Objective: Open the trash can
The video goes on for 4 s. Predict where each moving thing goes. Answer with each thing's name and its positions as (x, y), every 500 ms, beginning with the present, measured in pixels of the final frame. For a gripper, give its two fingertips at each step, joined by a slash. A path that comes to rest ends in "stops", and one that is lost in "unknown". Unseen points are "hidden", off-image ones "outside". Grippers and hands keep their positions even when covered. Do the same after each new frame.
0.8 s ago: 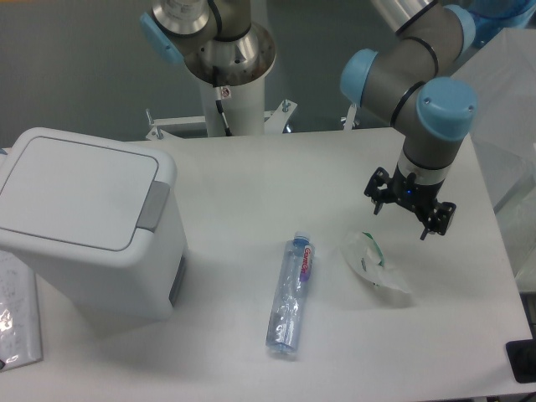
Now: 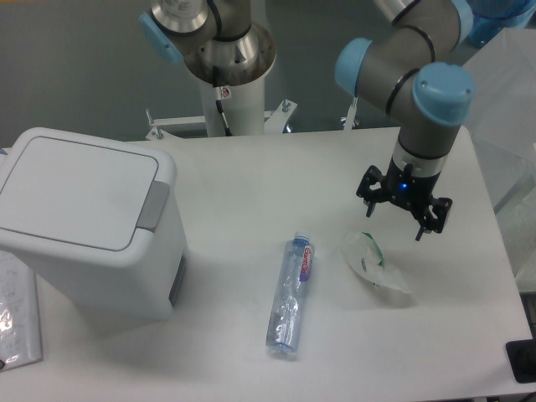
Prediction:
white trash can lid: (75, 193) (75, 193) (75, 193) (75, 193) (75, 193) (75, 193) (29, 162) (11, 150) (10, 149)
gripper: (415, 236)/(371, 214) (395, 236)/(341, 223) (334, 247)/(273, 240) (253, 221)/(189, 208) (234, 221)/(173, 208) (218, 223)/(158, 209) (219, 227)/(160, 213) (221, 228)/(161, 214) (299, 225)/(241, 215)

